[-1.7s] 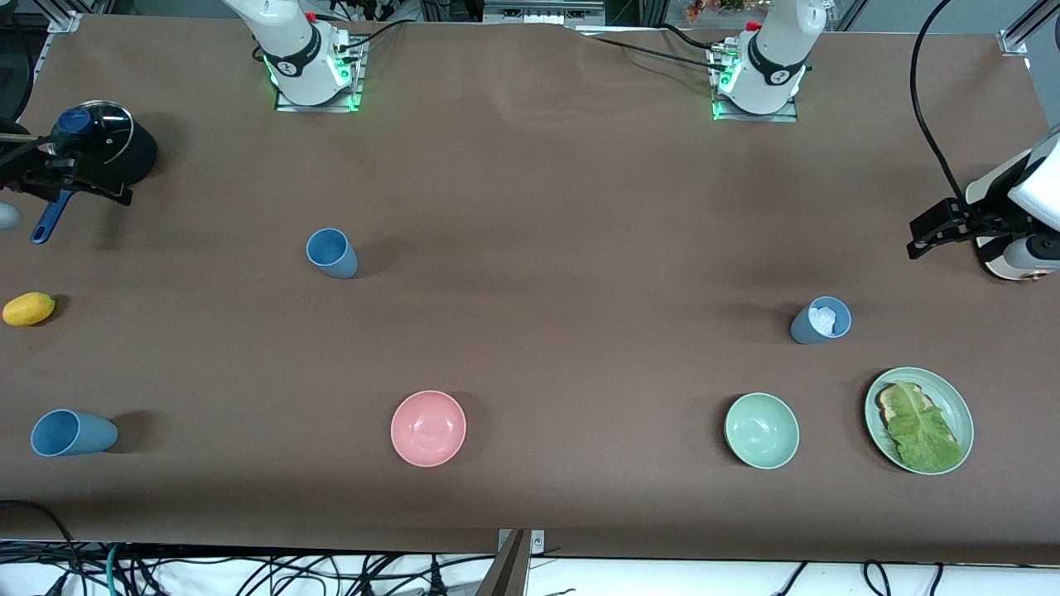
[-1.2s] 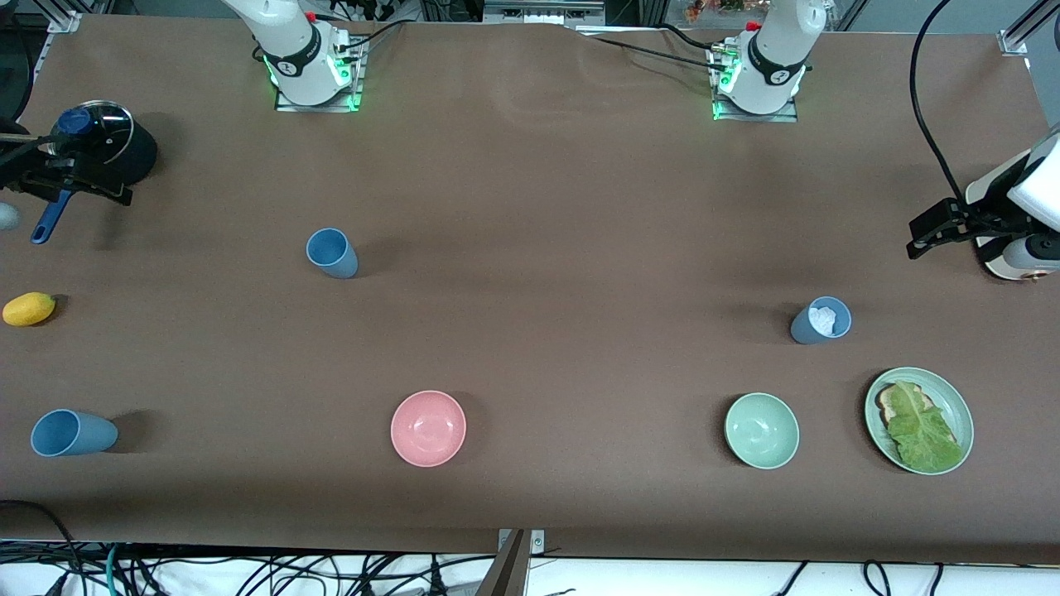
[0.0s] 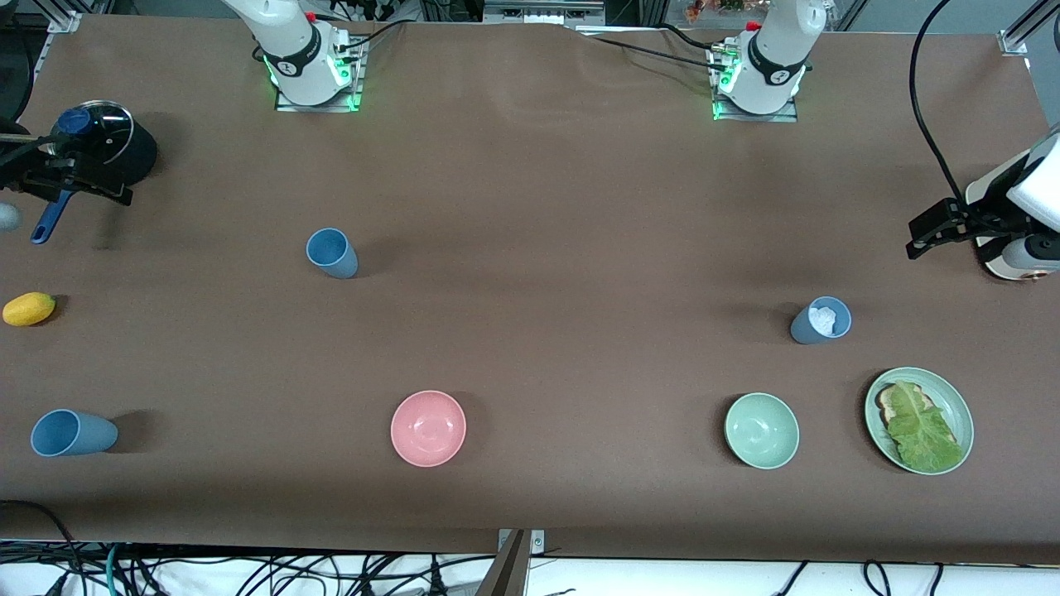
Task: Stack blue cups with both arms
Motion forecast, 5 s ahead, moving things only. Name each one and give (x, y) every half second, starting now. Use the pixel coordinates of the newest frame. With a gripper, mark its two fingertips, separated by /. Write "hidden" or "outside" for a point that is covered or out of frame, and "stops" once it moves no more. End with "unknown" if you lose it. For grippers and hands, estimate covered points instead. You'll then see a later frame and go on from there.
robot's left gripper: (911, 252)/(979, 255) (911, 252)/(979, 255) (911, 252)/(979, 255) (911, 252)/(979, 255) (911, 252)/(979, 255) (911, 252)/(979, 255) (911, 252)/(979, 255) (910, 253)/(978, 255) (910, 253)/(978, 256) (910, 253)/(977, 256) (902, 276)/(964, 275)

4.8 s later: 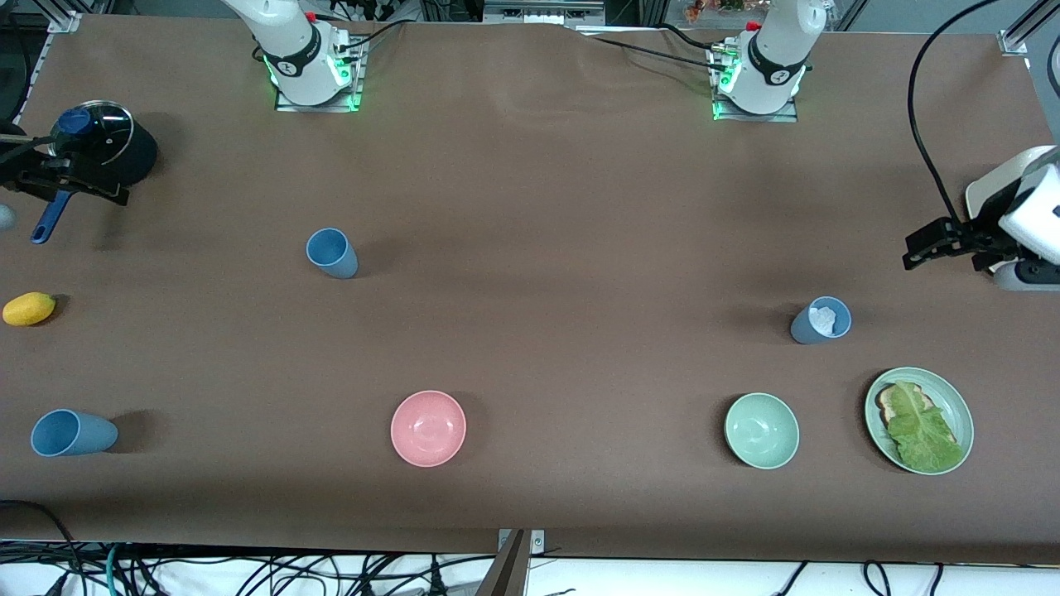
blue cup with white paper inside: (820, 320) (820, 320) (818, 320) (798, 324) (777, 327) (757, 331) (682, 310) (608, 289) (573, 290) (565, 295) (563, 286)
robot's left gripper: (907, 263)/(972, 264) (868, 318)/(919, 316) (841, 332)/(888, 329) (825, 328)/(870, 325) (833, 329)/(851, 327) (785, 328)/(785, 328) (691, 300)/(691, 300) (620, 281)/(621, 280) (589, 285)/(590, 285) (578, 296)/(590, 291) (588, 309)/(630, 288)
robot's right gripper: (57, 196)/(123, 200) (58, 196)/(124, 200) (58, 196)/(124, 200) (58, 196)/(124, 200) (58, 196)/(124, 200) (58, 196)/(124, 200) (58, 197)/(124, 200) (79, 208)/(143, 211) (141, 239)/(198, 238) (196, 267)/(249, 258) (256, 277)/(303, 269)

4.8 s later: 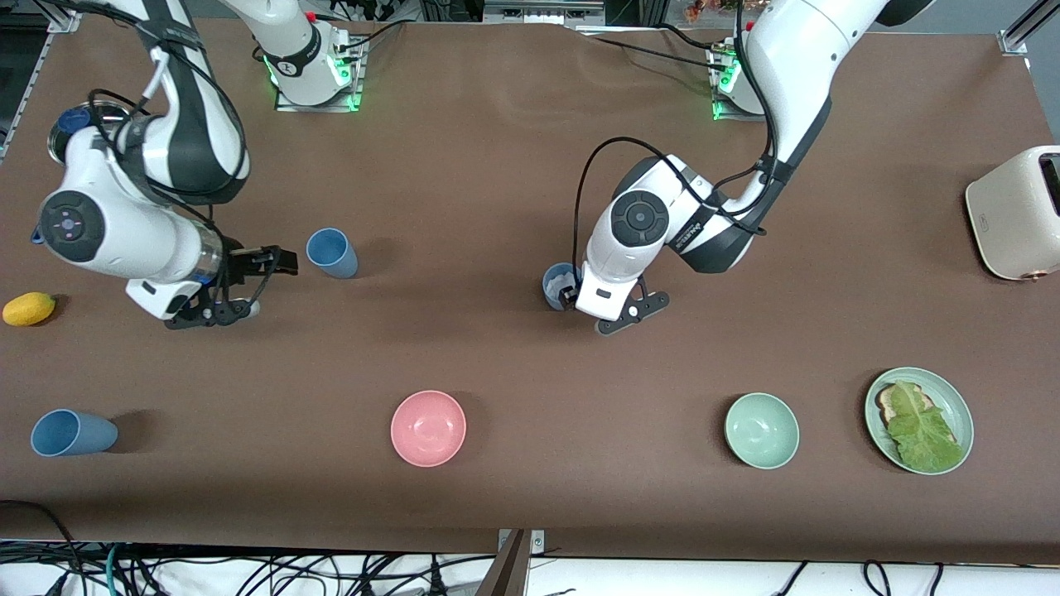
empty blue cup: (331, 253) (331, 253) (331, 253) (331, 253) (334, 254) (340, 252) (416, 249) (538, 262) (562, 271) stops
robot's left gripper: (574, 303)/(607, 288) (672, 332)/(718, 310) (857, 352)/(906, 336) (899, 341)/(952, 330) (902, 329)/(958, 318) (920, 332)/(979, 320) (923, 320)/(985, 306) (913, 247)/(975, 234) (901, 227)/(968, 226) (911, 233)/(978, 231) (902, 248)/(968, 247)
robot's right gripper: (243, 279)/(292, 271) (267, 256)/(312, 250) (272, 249)/(315, 244) (289, 255)/(323, 250) (311, 253)/(317, 252) (314, 253)/(316, 253) (395, 243)/(398, 243) (519, 251)/(522, 252) (544, 258)/(546, 259) stops

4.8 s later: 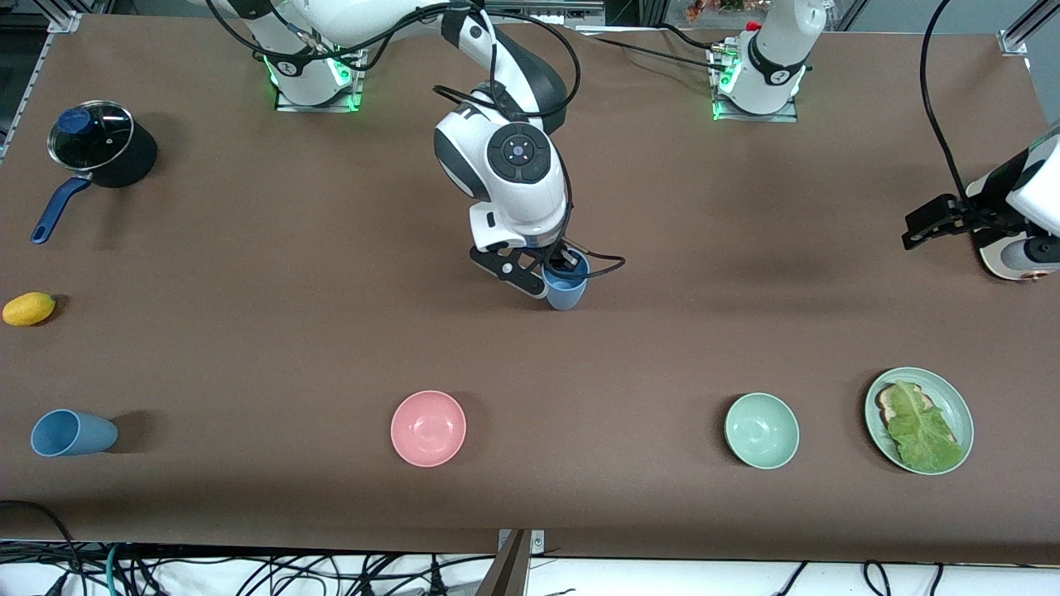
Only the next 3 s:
robot's right gripper: (546, 265)/(548, 266) (546, 264)/(549, 266) (543, 259)/(545, 261) (546, 254)/(548, 255) (538, 252)/(553, 262) (484, 267)/(529, 291) (305, 303)/(361, 318)

